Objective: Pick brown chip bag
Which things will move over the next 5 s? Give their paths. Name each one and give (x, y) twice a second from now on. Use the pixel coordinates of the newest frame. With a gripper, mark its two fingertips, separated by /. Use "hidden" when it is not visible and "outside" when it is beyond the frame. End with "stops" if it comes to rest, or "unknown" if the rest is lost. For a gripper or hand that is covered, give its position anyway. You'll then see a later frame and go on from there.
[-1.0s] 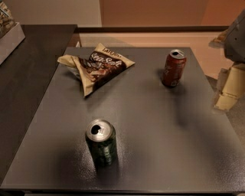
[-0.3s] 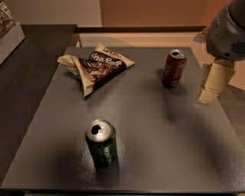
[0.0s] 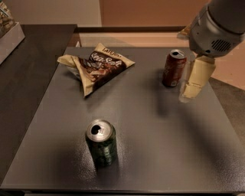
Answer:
robot gripper: (184, 100)/(178, 36) (164, 92)/(156, 31) (145, 87)/(136, 29) (133, 88)/(121, 31) (122, 88)/(108, 34) (117, 88)/(104, 36) (113, 88)/(99, 39) (110, 87)/(96, 41) (112, 84)/(98, 42) (110, 84)/(99, 45) (107, 80)/(100, 52)

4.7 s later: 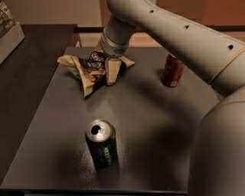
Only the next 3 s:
brown chip bag: (96, 68) (96, 66) (96, 63) (97, 60) (98, 53) (96, 39) (95, 24)
robot gripper: (110, 84)/(100, 46) (106, 78)/(101, 55) (105, 72)/(102, 60) (106, 65)/(104, 58) (107, 56)/(105, 49) (108, 41)/(106, 35) (110, 27)/(108, 20)

